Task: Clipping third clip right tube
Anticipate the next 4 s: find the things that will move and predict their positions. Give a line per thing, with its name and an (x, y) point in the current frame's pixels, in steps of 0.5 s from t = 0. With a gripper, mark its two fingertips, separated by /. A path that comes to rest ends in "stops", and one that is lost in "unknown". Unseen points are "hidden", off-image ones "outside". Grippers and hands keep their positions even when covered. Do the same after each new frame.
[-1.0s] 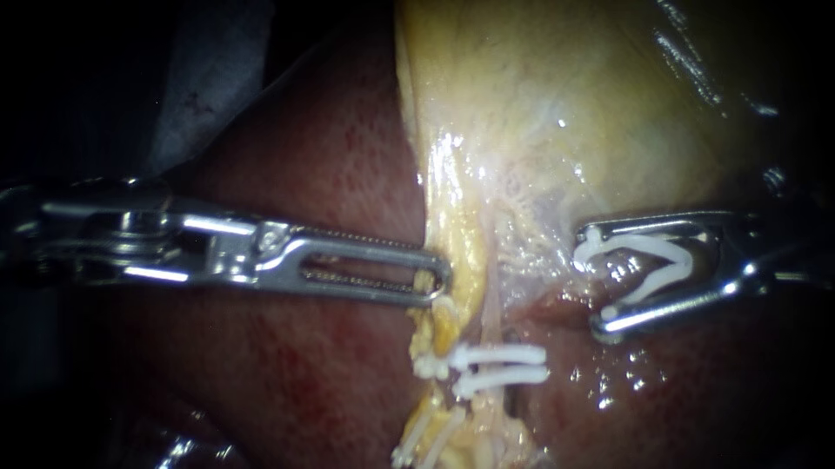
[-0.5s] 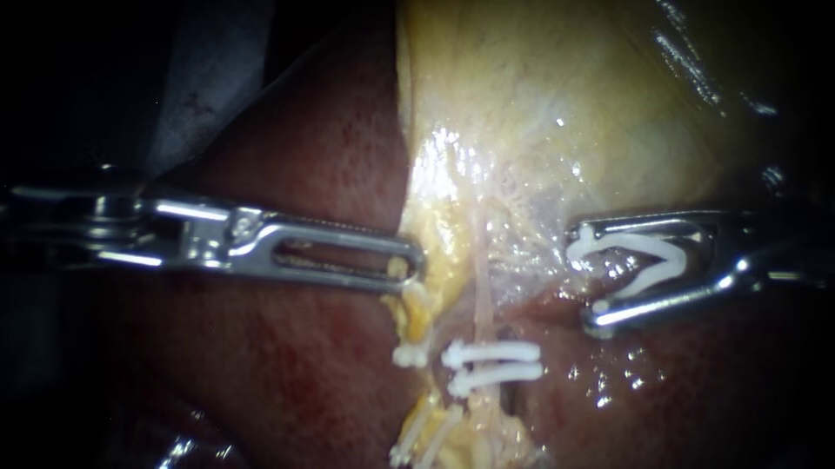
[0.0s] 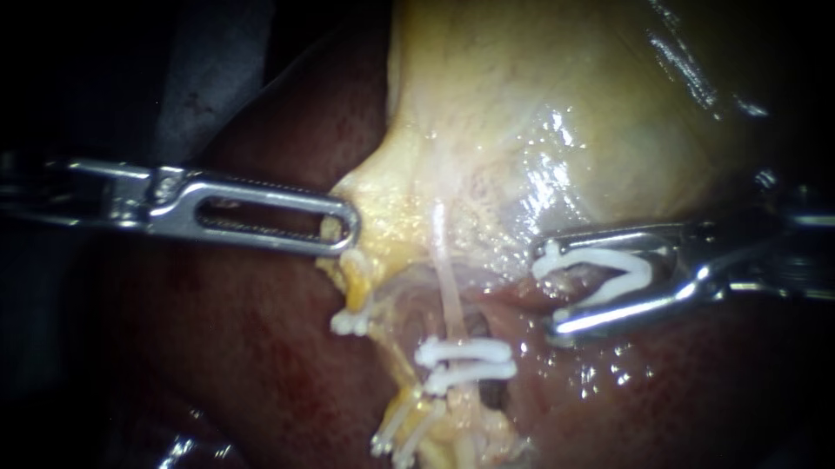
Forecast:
white surgical clip: (600, 276) (547, 306) (519, 310) (504, 304) (485, 297) (454, 306) (453, 302) (453, 289) (453, 285)
left gripper: (359, 228)/(354, 221) (356, 248)/(351, 240) (358, 256)/(353, 247) stops
right gripper: (535, 248)/(549, 335) (488, 283)/(499, 356) (464, 284)/(470, 357) (451, 278)/(458, 346) (436, 272)/(438, 337) (404, 287)/(412, 353) (403, 281)/(408, 345) (399, 287)/(400, 320) (398, 286)/(400, 310)

